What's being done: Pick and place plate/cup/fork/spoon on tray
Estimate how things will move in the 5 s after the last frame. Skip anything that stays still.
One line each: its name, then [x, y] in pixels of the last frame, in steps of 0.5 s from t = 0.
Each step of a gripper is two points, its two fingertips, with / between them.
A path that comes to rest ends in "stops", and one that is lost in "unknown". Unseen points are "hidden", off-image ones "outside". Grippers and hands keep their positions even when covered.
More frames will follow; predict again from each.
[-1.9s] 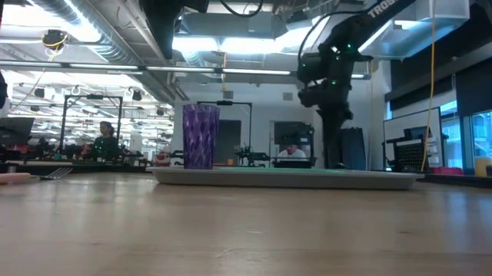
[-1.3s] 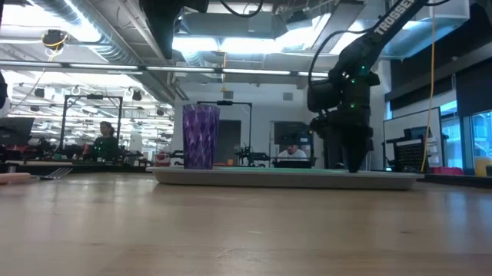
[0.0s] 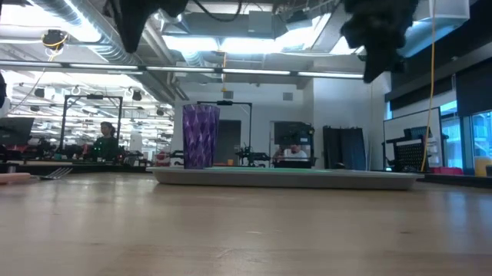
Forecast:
robot's left gripper: [128, 52]/[129, 51] [85, 42]/[87, 41] [65, 39]/[68, 39] [77, 44]/[79, 43] [78, 44]/[80, 43] stops
robot's right gripper: [367, 81]/[368, 81] [408, 61]/[409, 64] outside outside outside outside outside outside outside outside outside

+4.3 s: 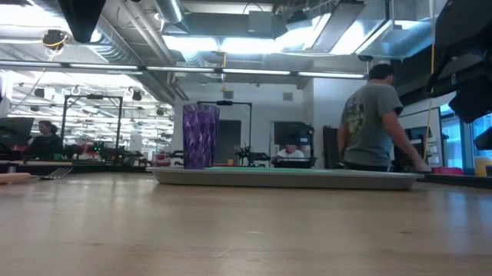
robot's left gripper: [80, 44]/[83, 43] [81, 44]/[84, 44] [81, 44]/[84, 44] [81, 44]/[84, 44] [81, 44]/[84, 44] [81, 44]/[84, 44] [85, 44]/[88, 43] [88, 44]/[91, 43] [92, 43]/[95, 42] stops

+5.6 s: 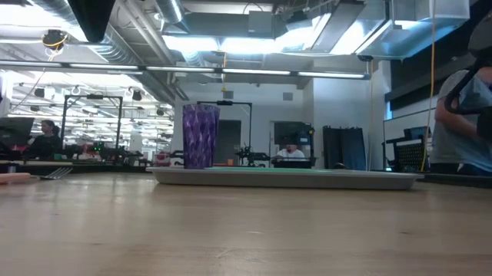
spoon with orange handle: hidden hidden hidden [482, 185] [428, 172] [395, 163] [381, 151] [369, 149] [362, 162] [347, 172] [347, 172]
robot's left gripper: [92, 43]/[95, 42] [92, 43]/[95, 42] [92, 43]/[95, 42] [92, 43]/[95, 42] [92, 43]/[95, 42] [92, 43]/[95, 42] [93, 44]/[96, 43] [104, 49]/[107, 49] stops
robot's right gripper: outside outside outside [477, 142]/[477, 142] [419, 134]/[419, 134] [379, 124]/[379, 124] [368, 110]/[368, 110] [353, 112]/[353, 112] [346, 144]/[346, 144] [339, 164]/[339, 164] [337, 151]/[337, 151]

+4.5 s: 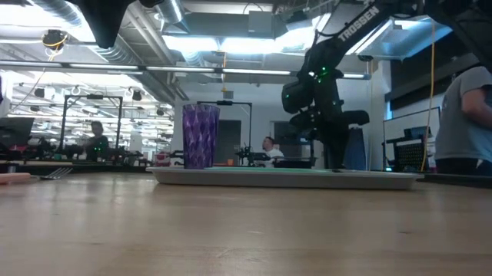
robot's left gripper: [104, 49]/[107, 49] [104, 49]/[107, 49] [104, 49]/[107, 49] [104, 50]/[107, 49] [104, 49]/[107, 49] [104, 49]/[107, 49] [104, 49]/[107, 49] [104, 49]/[107, 49] [100, 51]/[103, 50] [66, 40]/[69, 40] outside
robot's right gripper: [339, 164]/[339, 164] [337, 151]/[337, 151] [337, 163]/[337, 163] [332, 167]/[332, 167] [334, 176]/[334, 176] [329, 177]/[329, 177] [326, 173]/[326, 173] [348, 166]/[348, 166] [348, 171]/[348, 171] [339, 125]/[339, 125] [337, 69]/[337, 69]

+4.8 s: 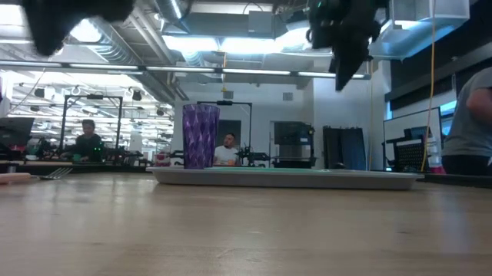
robot's left gripper: [28, 56]/[32, 57] outside outside outside outside outside/[0, 138] [27, 163]/[31, 166] [31, 166]/[35, 169] [17, 170]/[22, 173] [22, 171]/[27, 174] [27, 169]/[31, 172]
robot's right gripper: [339, 90]/[339, 90] [333, 55]/[333, 55] [329, 51]/[329, 51] stops

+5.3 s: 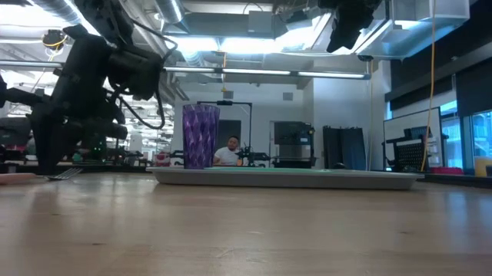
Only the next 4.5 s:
robot's left gripper: [34, 164]/[39, 166] [35, 174]/[39, 176] [27, 170]/[32, 172] [23, 177]/[28, 179] [43, 173]/[47, 175] [44, 171]/[48, 173] [40, 161]/[45, 163] [42, 162]/[47, 164] [40, 168]/[45, 170] [35, 175]/[40, 177]

